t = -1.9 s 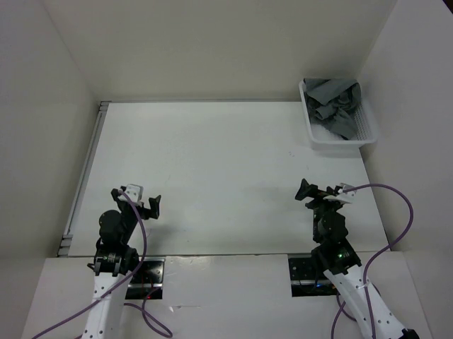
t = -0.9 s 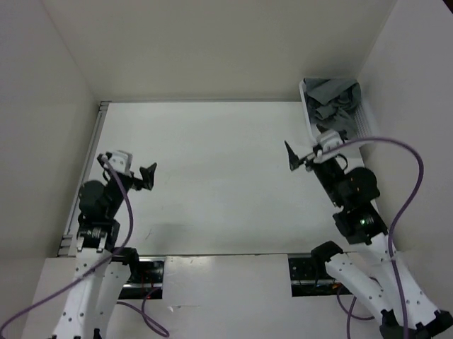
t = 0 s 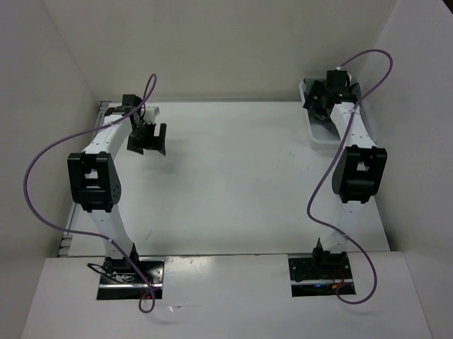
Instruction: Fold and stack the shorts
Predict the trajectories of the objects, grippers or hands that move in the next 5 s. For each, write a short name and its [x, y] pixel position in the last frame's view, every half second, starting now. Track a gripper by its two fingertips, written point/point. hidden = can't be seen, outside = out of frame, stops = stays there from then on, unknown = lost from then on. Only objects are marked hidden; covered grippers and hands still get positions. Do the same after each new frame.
grey shorts: [333, 107] [333, 107] [333, 105] [333, 105] [332, 105] [331, 106] [331, 106] [328, 105] [322, 101] [313, 81] [241, 113]
robot's left gripper: [145, 153]/[165, 153] [145, 149]/[165, 151] [146, 153]/[166, 155] [146, 152]/[166, 154] [145, 140]/[166, 141] [144, 141]/[165, 142] [145, 146]/[166, 148] [147, 137]/[167, 138] [155, 113]/[174, 115] [164, 108]/[183, 112] [153, 98]/[175, 103]
robot's right gripper: [308, 107]/[328, 115] [312, 108]/[328, 116] [321, 111]/[326, 115] [319, 112]/[319, 112] [318, 99]/[331, 108] [314, 107]/[327, 116] [321, 114]/[321, 114] [317, 103]/[318, 103] [317, 84]/[318, 85] [327, 37]/[328, 37] [246, 76]/[247, 76]

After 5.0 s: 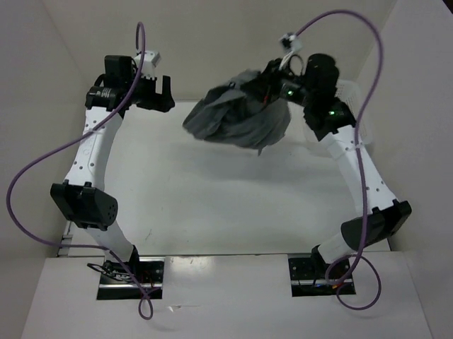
grey shorts: [239, 114] [212, 170] [212, 171] [206, 176] [204, 167] [205, 119] [206, 149] [207, 158] stops
robot's left gripper: [152, 98]/[174, 103] [158, 143]/[179, 148] [159, 165]/[179, 169] [156, 194]/[175, 196] [164, 188]/[164, 188] [154, 136]/[154, 136] [147, 182]/[163, 180] [140, 187]/[160, 184] [147, 199]/[159, 197] [156, 199]/[156, 199] [156, 198]/[156, 198]
robot's right gripper: [241, 85]/[242, 85] [229, 114]/[250, 110] [249, 149]/[269, 146] [253, 158]/[267, 158] [254, 141]/[254, 141] [267, 127]/[267, 127] [261, 182]/[275, 182] [271, 167]/[288, 167] [263, 169]/[275, 169] [257, 172]/[267, 171] [263, 174]/[263, 174]

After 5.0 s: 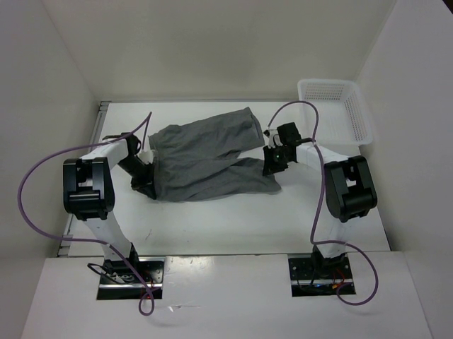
grey shorts: [207, 158] [207, 145] [216, 139] [218, 136] [219, 135] [211, 144] [200, 158] [194, 168] [194, 178] stops
robot's left gripper: [156, 198]/[156, 198] [145, 136]/[145, 136] [170, 165]/[181, 167] [216, 164]/[229, 175] [219, 169]/[229, 178] [193, 161]/[193, 161] [156, 175]/[156, 175] [152, 208]/[152, 208] [149, 210]/[159, 220] [134, 176]/[154, 181] [110, 174]/[130, 171]
robot's right gripper: [264, 174]/[264, 174] [250, 102]/[250, 102] [261, 137]/[261, 137] [264, 139]/[264, 139] [273, 137]/[273, 137] [280, 125]/[280, 125] [278, 151]/[278, 151] [262, 203]/[262, 203] [269, 200]/[276, 181] [223, 126]/[238, 116] [202, 108]/[218, 106]

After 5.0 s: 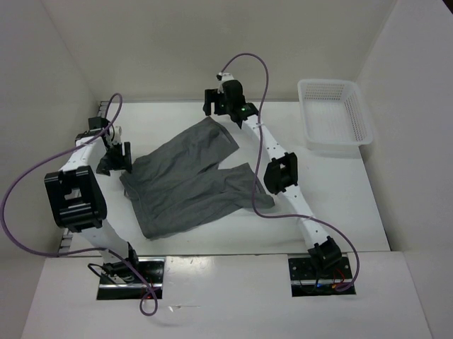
grey shorts: [193, 182] [194, 179] [195, 168] [204, 156] stops
robot's left gripper: [111, 174]/[130, 171] [125, 178]/[142, 176] [140, 161]/[142, 161] [143, 119]/[160, 120] [129, 156]/[150, 157] [131, 180]/[151, 178] [136, 184]/[155, 182] [147, 187]/[158, 185] [156, 184]/[156, 184] [143, 176]/[153, 175] [138, 177]/[150, 174]
robot's right gripper: [203, 109]/[219, 107] [203, 124]/[219, 120] [218, 130]/[218, 130] [239, 103]/[258, 103] [244, 132]/[267, 129] [254, 169]/[269, 167] [250, 156]/[263, 156] [251, 153]/[263, 153] [254, 160]/[257, 160] [254, 156]/[254, 156] [254, 156]/[254, 156]

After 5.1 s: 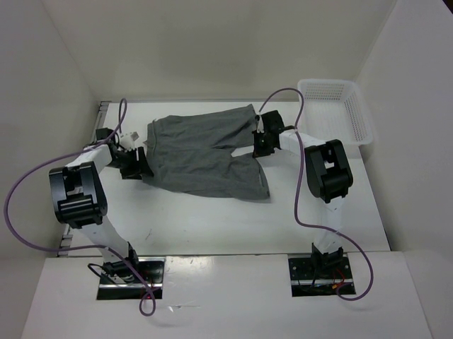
robot's left gripper: [142, 178]/[153, 175] [158, 186]/[158, 186] [145, 166]/[145, 166] [153, 161]/[154, 160] [164, 156]/[171, 154] [149, 161]/[163, 157] [148, 173]/[158, 168] [147, 184]/[149, 183] [147, 188]/[149, 186] stops
robot's right gripper: [253, 156]/[253, 156] [251, 148]/[251, 148] [258, 132]/[258, 132] [258, 133]/[258, 133] [257, 137]/[257, 137] [255, 139]/[255, 139] [253, 140]/[253, 140] [256, 135]/[256, 135] [247, 142]/[258, 138] [252, 176]/[263, 174] [252, 180]/[259, 180]

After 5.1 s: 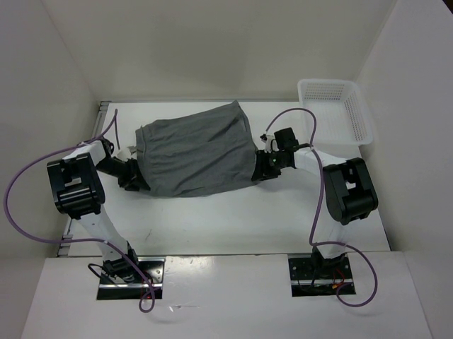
grey shorts: [196, 152] [195, 158] [190, 168] [190, 169] [190, 169] [190, 169] [190, 169] [190, 166] [189, 163] [188, 167] [188, 168]
robot's left gripper: [146, 191]/[149, 189] [140, 194]/[143, 192] [134, 207]/[144, 202] [110, 158]/[129, 151] [112, 150]/[130, 144] [122, 148]/[140, 143] [141, 147]/[141, 147] [137, 128]/[137, 128] [140, 143]/[140, 143] [143, 135]/[143, 135] [140, 142]/[140, 142]
robot's right gripper: [252, 179]/[257, 179] [260, 188]/[260, 188] [249, 216]/[254, 206] [219, 125]/[233, 119] [220, 108]/[238, 108] [222, 116]/[236, 116] [229, 118]/[229, 118] [228, 102]/[228, 102] [224, 112]/[224, 112] [213, 108]/[213, 108] [200, 114]/[200, 114]

